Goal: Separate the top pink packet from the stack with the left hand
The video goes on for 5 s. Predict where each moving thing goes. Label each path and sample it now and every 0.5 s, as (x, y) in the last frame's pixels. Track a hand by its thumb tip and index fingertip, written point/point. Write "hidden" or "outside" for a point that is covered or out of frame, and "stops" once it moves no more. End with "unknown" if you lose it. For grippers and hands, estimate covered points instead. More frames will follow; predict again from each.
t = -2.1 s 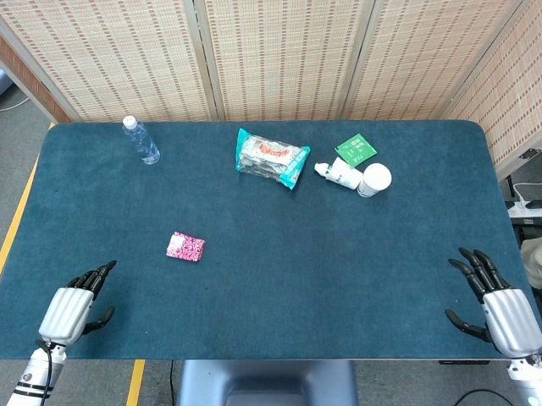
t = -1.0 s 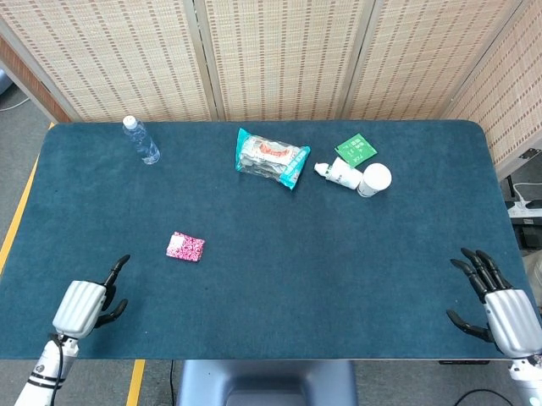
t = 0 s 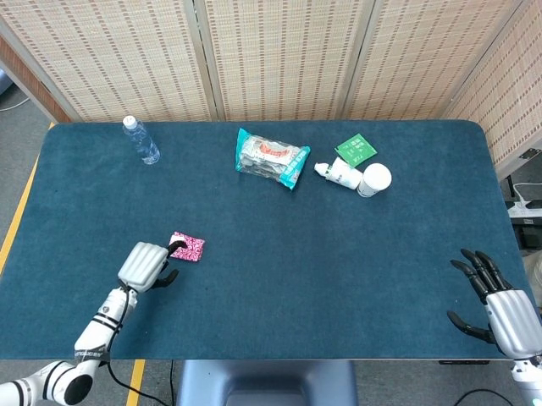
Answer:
pink patterned packet: (185, 246) (185, 246) (185, 246) (185, 246) (185, 246) (183, 246) (161, 252) (132, 265) (122, 269) stops
left robot hand: (178, 270)/(187, 247) (189, 264)/(199, 239) (192, 261)/(201, 236) (187, 259)/(195, 235) (183, 257)/(190, 232) (180, 257)/(187, 233) (161, 265)/(167, 240) (128, 277)/(134, 252) (123, 280)/(129, 252) (138, 273)/(145, 240) (169, 267)/(179, 232)

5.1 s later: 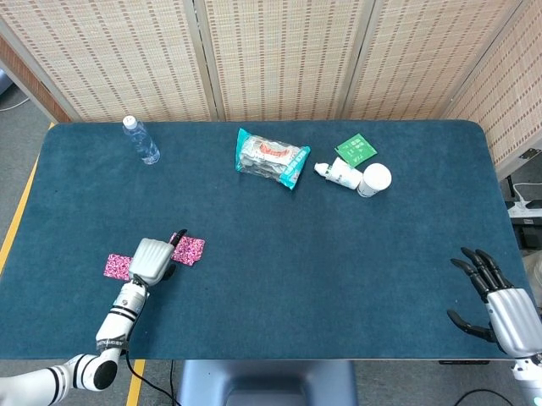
pink patterned packet: (182, 250) (182, 250) (182, 250) (182, 250) (182, 249) (182, 249) (179, 249) (158, 257) (123, 277) (102, 292) (101, 297)
left robot hand: (175, 266)/(186, 230) (185, 265)/(197, 233) (191, 262)/(203, 234) (191, 261)/(203, 234) (188, 261)/(199, 235) (186, 261)/(197, 236) (183, 262)/(194, 237) (162, 272)/(171, 245) (126, 291)/(134, 263) (106, 307)/(112, 278) (105, 312)/(111, 282)

